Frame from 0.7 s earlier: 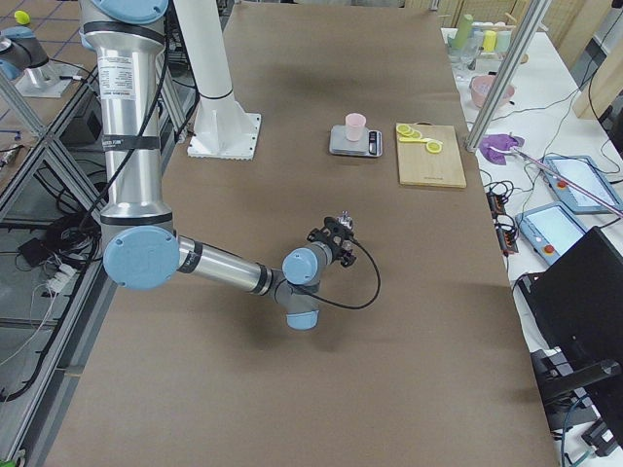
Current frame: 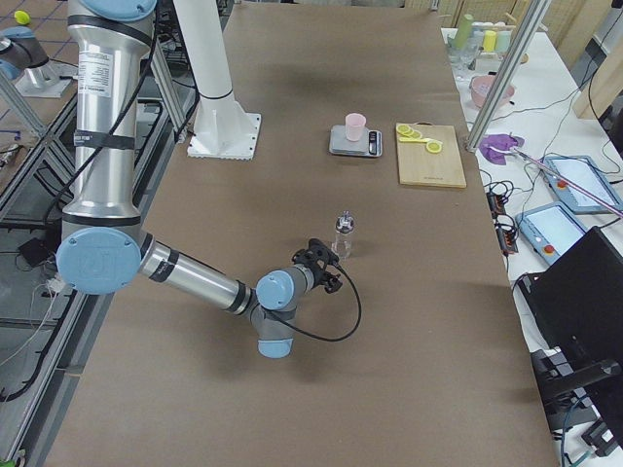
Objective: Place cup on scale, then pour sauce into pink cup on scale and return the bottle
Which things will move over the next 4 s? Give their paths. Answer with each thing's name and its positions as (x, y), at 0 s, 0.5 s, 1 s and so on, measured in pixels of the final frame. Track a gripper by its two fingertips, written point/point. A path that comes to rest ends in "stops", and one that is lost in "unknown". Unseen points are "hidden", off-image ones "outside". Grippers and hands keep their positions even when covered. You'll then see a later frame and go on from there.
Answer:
robot's left gripper: outside/(352, 3) outside/(352, 3) outside/(353, 3) outside/(350, 5) (351, 2)/(349, 11) (345, 5)/(344, 12) outside/(342, 6) stops
robot's right gripper: (318, 258)/(339, 277) (356, 280)/(371, 307) (394, 276)/(404, 305) (406, 276)/(417, 306) (381, 291)/(391, 323) (347, 310)/(353, 344) (323, 311)/(327, 346) (306, 312)/(308, 347) (297, 317)/(299, 352)

